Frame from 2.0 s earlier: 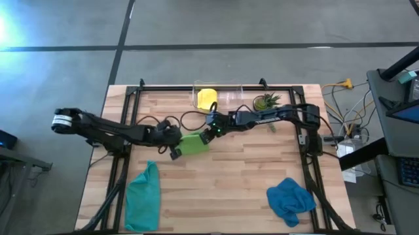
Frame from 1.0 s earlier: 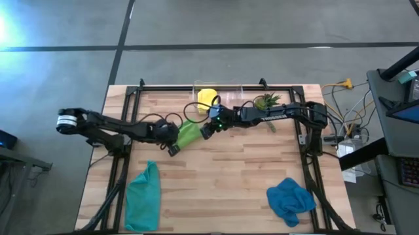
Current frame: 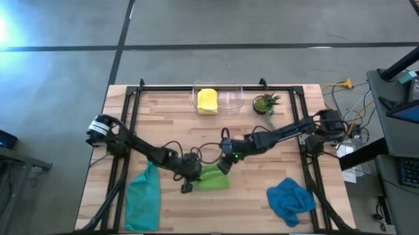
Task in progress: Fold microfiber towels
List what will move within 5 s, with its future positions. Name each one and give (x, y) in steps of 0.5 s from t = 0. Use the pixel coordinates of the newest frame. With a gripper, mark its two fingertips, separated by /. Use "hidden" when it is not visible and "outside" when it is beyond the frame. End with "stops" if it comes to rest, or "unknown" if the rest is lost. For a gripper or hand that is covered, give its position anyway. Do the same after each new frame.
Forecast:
green microfiber towel: (211, 178) (212, 179) (212, 178) (211, 174) (212, 169) (212, 167) (213, 164) (215, 165) (217, 164) stops
robot's left gripper: (200, 179)/(200, 180) (201, 178)/(201, 178) (203, 175)/(203, 175) (199, 165)/(199, 165) (201, 158)/(201, 159) (201, 147)/(203, 154) (199, 151)/(201, 160) (206, 157)/(206, 164) (206, 155)/(206, 155) (212, 155)/(212, 155) (217, 151)/(217, 151)
robot's right gripper: (219, 165)/(221, 162) (224, 166)/(227, 163) (225, 167)/(228, 164) (225, 167)/(228, 163) (225, 167)/(228, 163) (225, 167)/(228, 163) (231, 159)/(235, 155) (218, 163)/(221, 162) (228, 162)/(232, 161) (229, 165)/(232, 164) (226, 181)/(231, 181)

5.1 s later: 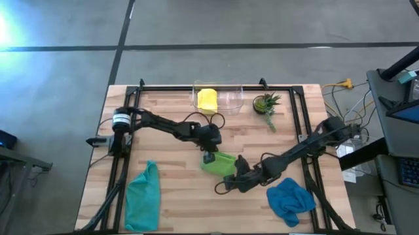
robot's left gripper: (215, 151)/(215, 151) (207, 162)/(207, 162) (202, 160)/(202, 160) (200, 163)/(200, 166) (196, 159)/(201, 166) (196, 162)/(202, 168) (200, 163)/(206, 170) (200, 168)/(206, 175) (200, 172)/(204, 177) stops
robot's right gripper: (226, 183)/(231, 182) (232, 169)/(236, 168) (230, 166)/(234, 164) (228, 167)/(231, 164) (226, 170)/(230, 167) (227, 172)/(230, 169) (227, 171)/(230, 168) (227, 171)/(230, 168) (227, 171)/(230, 168) (227, 171)/(230, 169) (226, 182)/(230, 179)

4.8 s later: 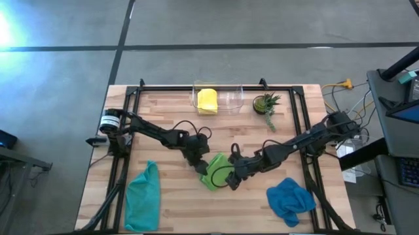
green microfiber towel: (216, 172) (215, 172) (213, 172) (212, 172) (211, 172) (211, 171) (212, 167) (214, 152) (218, 129) (223, 105) (229, 96)
robot's left gripper: (202, 171)/(206, 176) (203, 171)/(207, 175) (203, 170)/(207, 174) (203, 170)/(207, 175) (204, 172)/(204, 173) (204, 172)/(204, 172) (206, 170)/(206, 170) (210, 162)/(210, 162) (216, 141)/(216, 141) (220, 106)/(220, 106) (229, 99)/(229, 99)
robot's right gripper: (226, 180)/(228, 177) (233, 178)/(237, 175) (226, 178)/(230, 175) (222, 177)/(226, 174) (222, 177)/(226, 175) (229, 169)/(233, 166) (238, 149)/(243, 146) (249, 148)/(253, 145) (254, 146)/(258, 144) (254, 145)/(258, 143) (255, 143)/(260, 140)

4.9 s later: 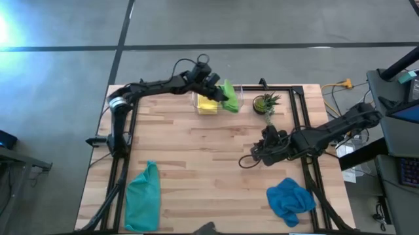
robot's left gripper: (228, 99)/(228, 99) (230, 94)/(230, 94) (230, 98)/(230, 98) (233, 100)/(234, 100) (231, 101)/(233, 102) (225, 101)/(230, 105) (224, 92)/(229, 96) (231, 92)/(236, 94) (234, 96)/(240, 98) (234, 97)/(234, 98) (226, 97)/(226, 98)

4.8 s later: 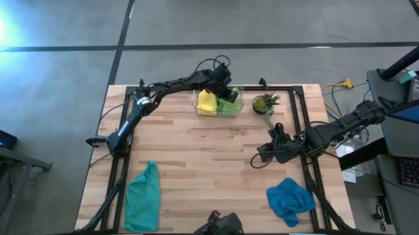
robot's left gripper: (230, 98)/(231, 98) (222, 98)/(222, 98) (217, 91)/(222, 93) (232, 92)/(232, 99) (226, 96)/(227, 103) (216, 98)/(219, 105) (207, 92)/(209, 99) (196, 100)/(198, 106) (193, 98)/(195, 104) (187, 88)/(190, 95) (183, 93)/(186, 100)
robot's right gripper: (258, 148)/(261, 146) (258, 148)/(261, 146) (258, 148)/(261, 146) (257, 148)/(261, 145) (257, 148)/(261, 146) (256, 146)/(259, 144) (236, 121)/(238, 119) (218, 92)/(222, 91) (217, 90)/(221, 88) (220, 93)/(221, 93) (218, 96)/(218, 96)

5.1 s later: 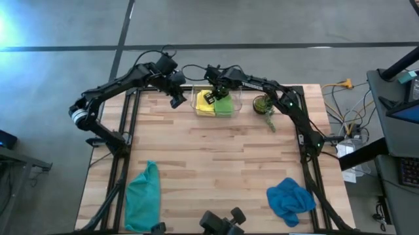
robot's left gripper: (183, 93)/(186, 100) (186, 96)/(189, 103) (186, 100)/(188, 107) (186, 101)/(189, 107) (187, 100)/(189, 106) (187, 100)/(189, 106) (187, 99)/(190, 106) (187, 100)/(190, 106) (188, 99)/(191, 105) (188, 99)/(191, 105) (184, 102)/(187, 108)
robot's right gripper: (218, 98)/(218, 98) (217, 95)/(217, 95) (216, 98)/(216, 98) (216, 98)/(216, 98) (216, 103)/(216, 103) (222, 92)/(222, 92) (229, 92)/(229, 92) (222, 99)/(222, 99) (223, 105)/(223, 105) (219, 106)/(219, 106) (231, 80)/(231, 80)

